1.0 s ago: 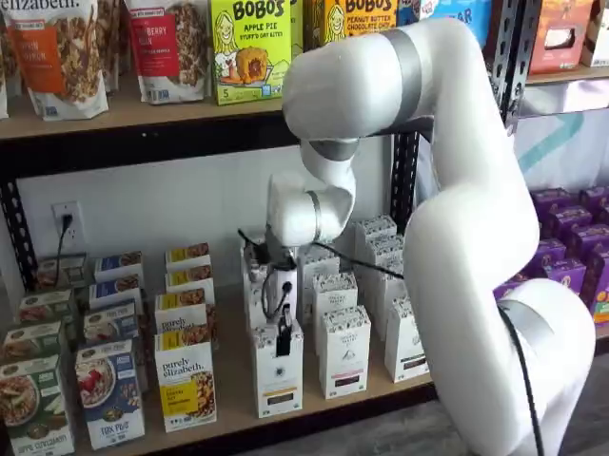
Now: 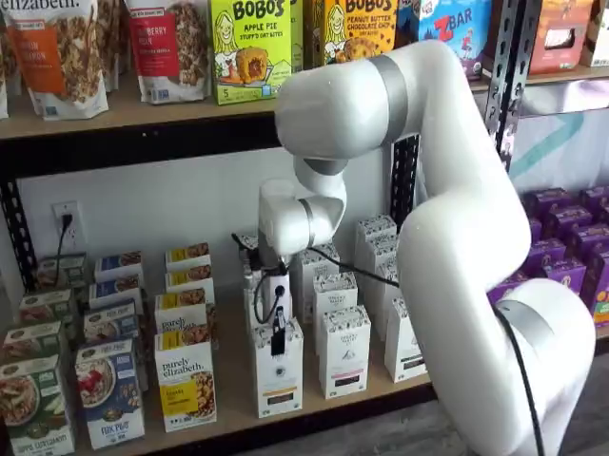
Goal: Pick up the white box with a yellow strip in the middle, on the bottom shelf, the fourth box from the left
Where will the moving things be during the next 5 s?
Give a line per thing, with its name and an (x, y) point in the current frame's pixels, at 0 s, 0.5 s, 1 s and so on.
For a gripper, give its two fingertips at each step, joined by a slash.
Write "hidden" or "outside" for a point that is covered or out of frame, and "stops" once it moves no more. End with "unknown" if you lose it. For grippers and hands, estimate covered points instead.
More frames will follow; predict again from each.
white box with yellow strip: (278, 369) (278, 369) (278, 369) (278, 369) (278, 369) (278, 369) (278, 369) (278, 369) (280, 372) (281, 376) (281, 382)
gripper: (278, 349)/(270, 320) (281, 347)/(273, 319) (283, 348)/(275, 320) (284, 351)/(276, 325) (284, 358)/(276, 332) (283, 360)/(276, 335) (281, 360)/(275, 339) (281, 360)/(275, 340) (282, 358)/(277, 343) (283, 361)/(279, 345) (284, 370)/(279, 353)

